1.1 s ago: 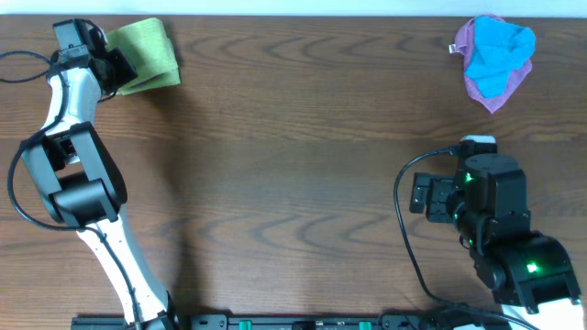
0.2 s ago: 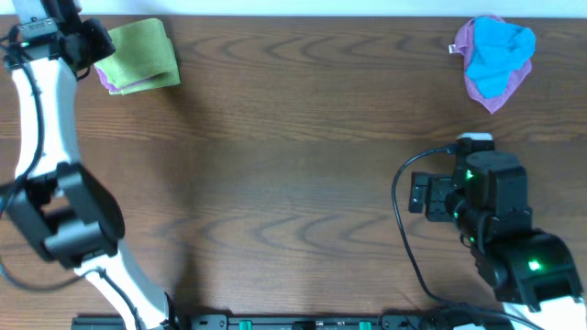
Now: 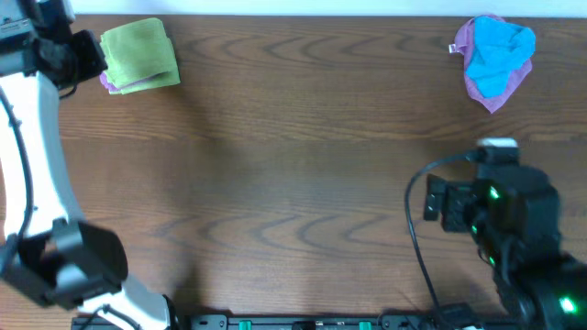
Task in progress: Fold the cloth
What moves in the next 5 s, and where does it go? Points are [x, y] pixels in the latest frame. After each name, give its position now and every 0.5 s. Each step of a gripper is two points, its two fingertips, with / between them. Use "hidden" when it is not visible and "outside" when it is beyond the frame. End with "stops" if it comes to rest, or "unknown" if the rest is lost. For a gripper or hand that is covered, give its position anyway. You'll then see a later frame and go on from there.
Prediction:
robot's left gripper: [97, 56]/[100, 54] [100, 114]/[108, 113] [91, 176]/[149, 168] [92, 182]/[150, 172] [114, 173]/[173, 176] [149, 182]/[196, 185] [148, 185]/[194, 186] stops
robot's right gripper: [430, 178]/[490, 179] [465, 241]/[533, 240] [473, 253]/[543, 253] [469, 267]/[538, 266] [469, 267]/[538, 266] [469, 266]/[538, 266] [469, 267]/[538, 266] [469, 267]/[538, 266] [469, 267]/[538, 266] [469, 266]/[538, 266] [469, 224]/[539, 221]

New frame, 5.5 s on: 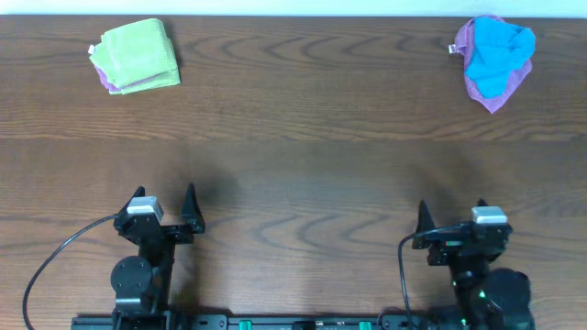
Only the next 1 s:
robot's right gripper: [422, 203]/[476, 201] [408, 211]/[457, 210] [408, 211]/[457, 210]

